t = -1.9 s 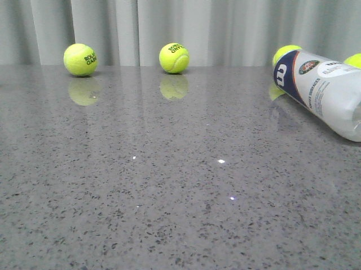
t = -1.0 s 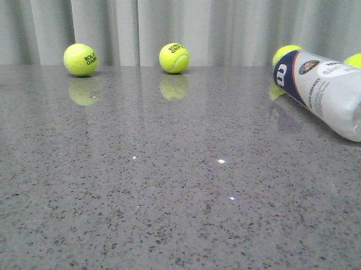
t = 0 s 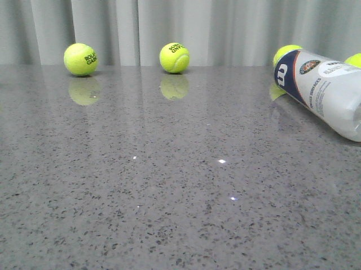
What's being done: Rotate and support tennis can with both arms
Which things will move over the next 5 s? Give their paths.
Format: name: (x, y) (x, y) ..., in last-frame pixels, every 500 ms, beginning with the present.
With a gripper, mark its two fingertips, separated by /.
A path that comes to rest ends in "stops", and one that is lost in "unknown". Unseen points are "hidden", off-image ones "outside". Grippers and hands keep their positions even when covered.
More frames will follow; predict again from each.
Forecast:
Wilson tennis ball can: (324, 90) (324, 90) (324, 90) (329, 89) (322, 69) (237, 66) (214, 78) (210, 92) (210, 95) stops
robot's right gripper: outside outside outside (338, 105)/outside (329, 99)/outside (239, 97)/(236, 83) (225, 122)/(222, 106) (224, 123)/(223, 105) (229, 78)/(228, 67) (239, 1)/(239, 1) outside

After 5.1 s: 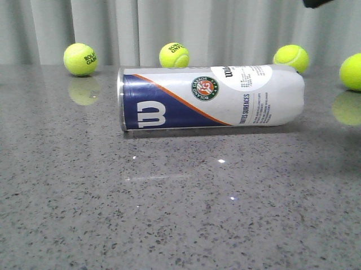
Wilson tennis ball can: (210, 97) (209, 95) (209, 96) (210, 97) (210, 96) (215, 92) (223, 77) (207, 36) (141, 0) (130, 19) (118, 38)
robot's left gripper: outside outside outside outside (35, 79)/(59, 30) (173, 94)/(192, 49) (210, 59)/(211, 53) (192, 15)/(193, 9) outside outside outside
robot's right gripper: (340, 7)/(340, 7) outside outside stops

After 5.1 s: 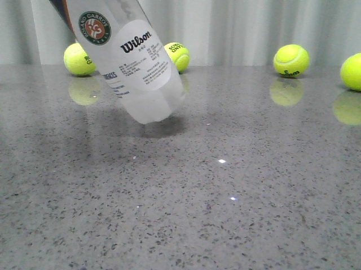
Wilson tennis ball can: (116, 42) (124, 45) (134, 48) (148, 53) (155, 53) stops

